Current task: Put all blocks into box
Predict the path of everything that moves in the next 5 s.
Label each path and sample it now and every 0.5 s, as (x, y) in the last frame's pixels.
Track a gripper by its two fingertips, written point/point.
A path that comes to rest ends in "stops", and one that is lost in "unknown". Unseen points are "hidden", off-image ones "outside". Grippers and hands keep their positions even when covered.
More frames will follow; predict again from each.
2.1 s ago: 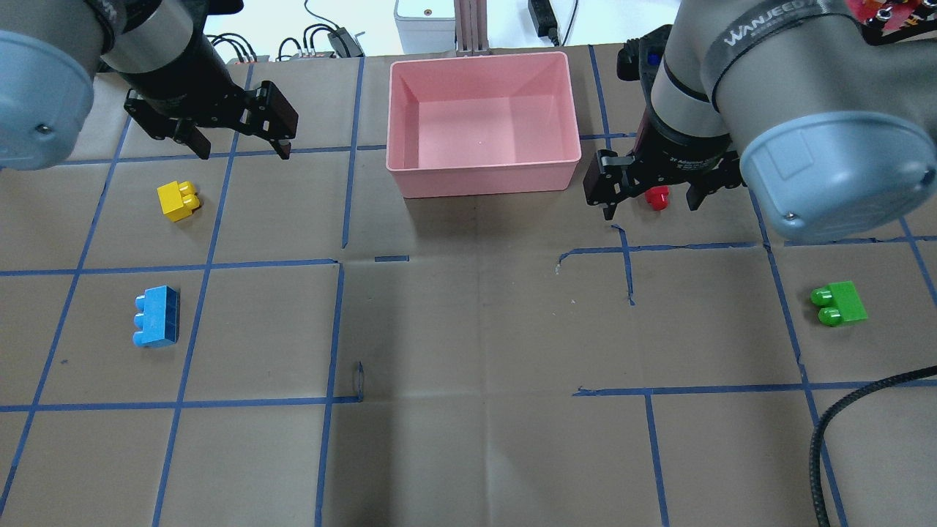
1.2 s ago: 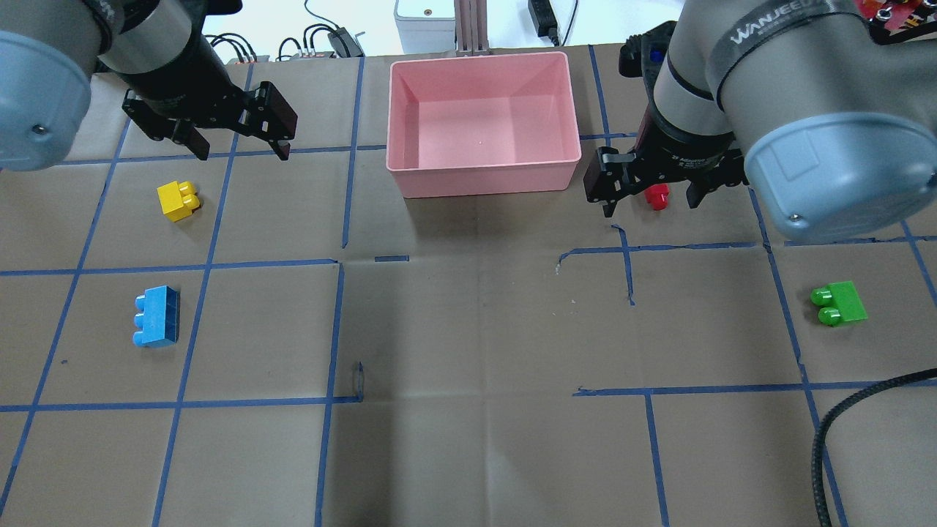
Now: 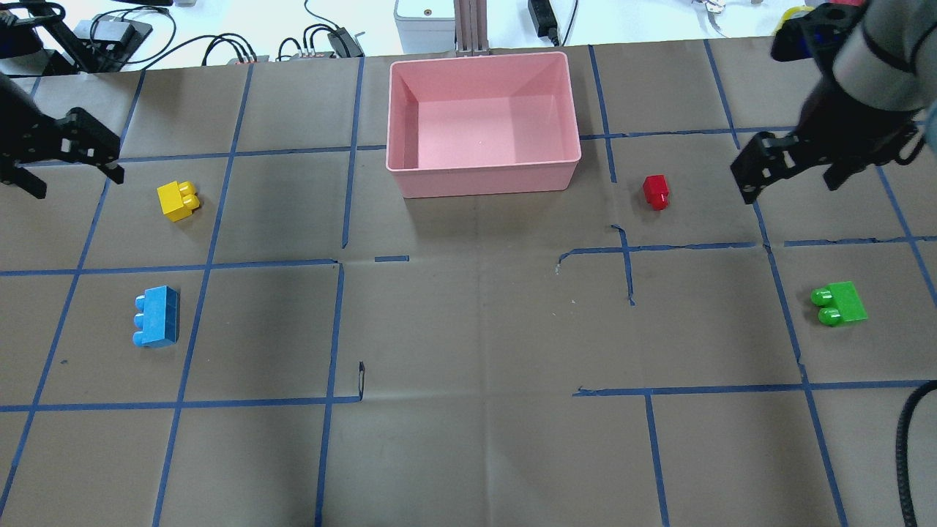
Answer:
blue block: (157, 316) (157, 316) (157, 316) (157, 316) (157, 316) (157, 316) (157, 316) (157, 316) (157, 316) (155, 321) (103, 269)
green block: (839, 303) (839, 303) (839, 303) (839, 303) (839, 303) (839, 303) (840, 303) (848, 298) (855, 292) (870, 214) (768, 148)
robot's left gripper: (48, 196)/(119, 182) outside/(56, 254) (28, 287)/(89, 277) (77, 299)/(132, 283) (113, 294)/(166, 278) (132, 290)/(181, 280) (134, 294)/(183, 285) (137, 308)/(186, 300) (136, 314)/(182, 306) (140, 317)/(173, 311) (89, 266)/(125, 261)
robot's right gripper: (751, 198)/(828, 186) (863, 227)/(936, 214) (845, 268)/(913, 260) (830, 288)/(891, 283) (818, 295)/(875, 288) (815, 302)/(870, 297) (816, 307)/(870, 303) (820, 309)/(861, 306) (833, 294)/(870, 291) (838, 218)/(879, 214) (734, 149)/(777, 146)

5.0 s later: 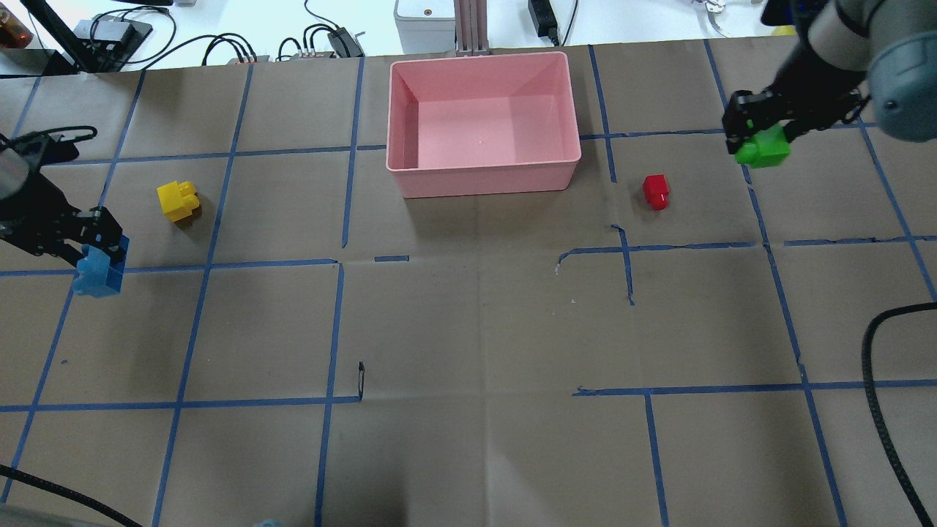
blue block: (101, 266) (67, 183) (148, 150) (238, 122) (297, 95) (388, 88) (413, 95) (421, 104) (428, 120) stops
green block: (763, 145) (571, 115) (481, 102) (465, 145) (462, 154) stops
red block: (656, 192) (656, 192) (656, 192) (656, 192) (656, 192) (656, 192) (656, 192) (656, 192) (656, 192) (657, 192) (643, 157)
robot's left gripper: (86, 262)/(122, 257) (50, 177)/(91, 177) (132, 139)/(170, 143) (222, 110)/(259, 115) (279, 85)/(315, 89) (371, 79)/(406, 81) (424, 100)/(457, 100) (423, 94)/(466, 94) (355, 46)/(411, 43) (206, 49)/(263, 47) (99, 103)/(154, 93)
robot's right gripper: (725, 147)/(768, 144) (545, 117)/(585, 120) (457, 101)/(493, 108) (428, 89)/(481, 100) (486, 81)/(540, 83) (621, 98)/(675, 89) (637, 134)/(684, 126) (630, 154)/(673, 147) (634, 186)/(676, 180) (645, 194)/(671, 191) (654, 176)/(672, 173)

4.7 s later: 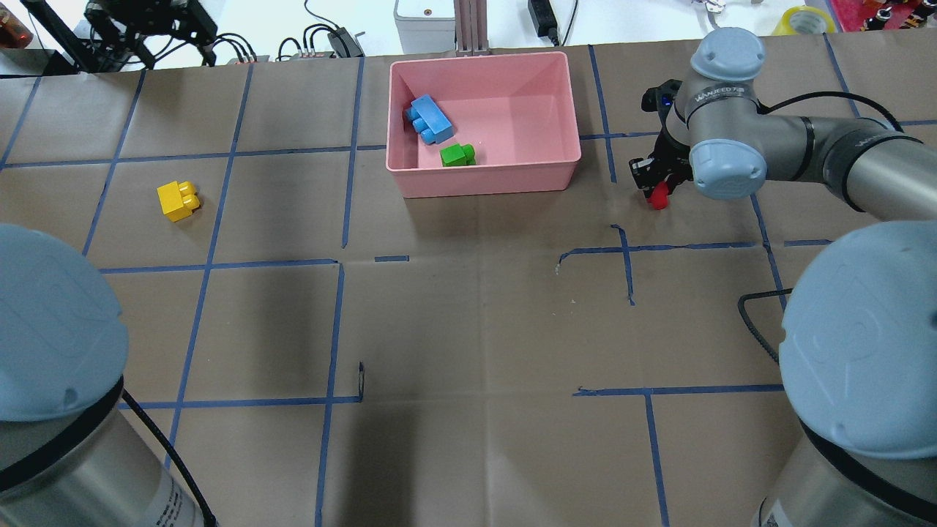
yellow block: (179, 201) (179, 201) (179, 201) (179, 201) (179, 201) (179, 201) (178, 201) (176, 201) (159, 181) (146, 125) (266, 105)
red block: (657, 192) (635, 138) (612, 85) (546, 62) (508, 90) (508, 102) stops
robot's left gripper: (156, 65)/(213, 62) (83, 121)/(138, 106) (78, 149)/(129, 125) (118, 180)/(163, 155) (146, 199)/(188, 175) (154, 207)/(196, 183) (159, 209)/(195, 189) (166, 209)/(193, 193) (148, 191)/(177, 175) (136, 135)/(170, 121) (242, 94)/(278, 89)
robot's right gripper: (648, 193)/(666, 190) (659, 156)/(678, 153) (606, 82)/(626, 80) (514, 46)/(531, 44) (494, 53)/(532, 47) (506, 58)/(553, 52) (589, 81)/(649, 70) (646, 141)/(723, 127) (642, 202)/(718, 190) (644, 213)/(721, 201) (644, 243)/(721, 229)

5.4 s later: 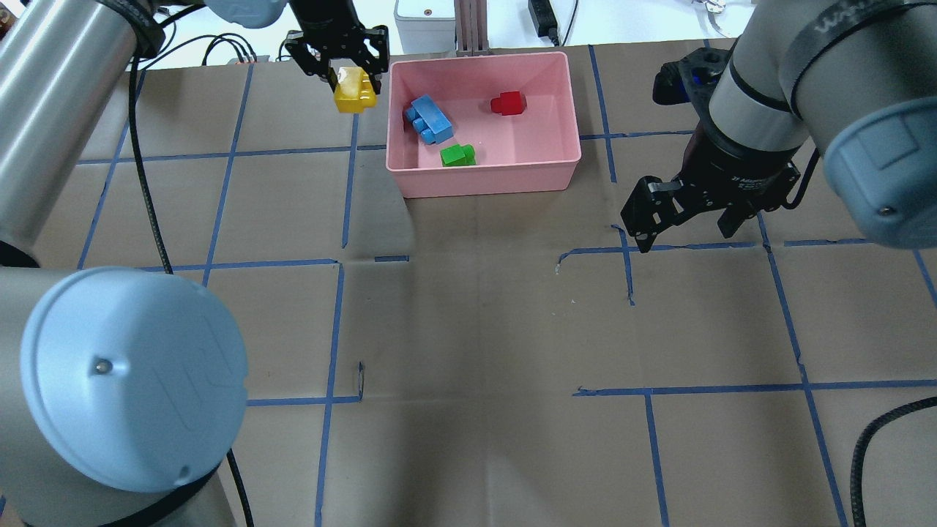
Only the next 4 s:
yellow block: (354, 91) (423, 102) (440, 107) (423, 145) (414, 164) stops
robot's left gripper: (337, 90)/(372, 89) (411, 100)/(443, 101) (428, 103)/(461, 102) (410, 73)/(462, 70) (327, 69)/(387, 66) (240, 106)/(307, 106) (222, 147)/(294, 149) stops

